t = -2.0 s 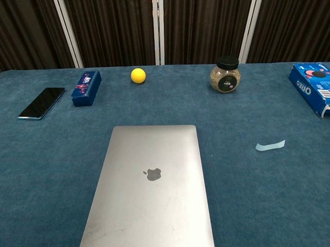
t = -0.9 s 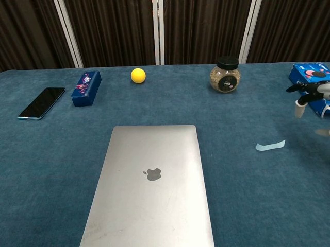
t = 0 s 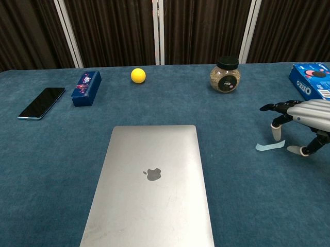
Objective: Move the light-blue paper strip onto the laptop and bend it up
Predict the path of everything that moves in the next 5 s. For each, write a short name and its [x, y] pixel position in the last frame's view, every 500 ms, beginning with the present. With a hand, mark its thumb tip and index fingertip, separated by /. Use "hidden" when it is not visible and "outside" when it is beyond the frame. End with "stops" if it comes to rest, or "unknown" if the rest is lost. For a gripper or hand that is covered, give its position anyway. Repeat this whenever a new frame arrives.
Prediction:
light-blue paper strip: [270, 147] [271, 150] [253, 139] [195, 131] [144, 148] [133, 161] [126, 162] stops
left robot hand: outside outside outside outside outside outside outside outside [11, 100]/[23, 93] [66, 116]/[91, 133] [114, 141]/[134, 157]
right robot hand: [288, 148]/[277, 139] [287, 147]/[285, 144] [268, 137]/[266, 134] [210, 123]/[208, 121] [158, 134]/[156, 133] [147, 144]/[137, 143] [184, 131]/[135, 109] [292, 113]/[245, 58] outside outside outside

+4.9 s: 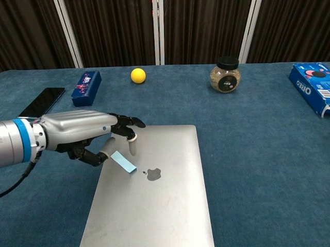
left robot hand: [113, 138]/[134, 154] [118, 150]/[136, 165] [114, 152]/[133, 167] [118, 156]/[135, 171] [119, 157]/[137, 171] [120, 157]/[139, 172] [121, 158]/[140, 172] [117, 156]/[136, 169] [116, 160]/[134, 173] [115, 158]/[134, 172] [113, 162]/[133, 175]

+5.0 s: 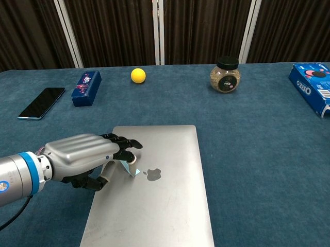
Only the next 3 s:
left robot hand: [113, 162]/[133, 175] [116, 160]/[134, 174] [116, 161]/[134, 174] [116, 161]/[135, 173] [114, 158]/[134, 170] [99, 129]/[126, 130] [82, 93]/[117, 77]

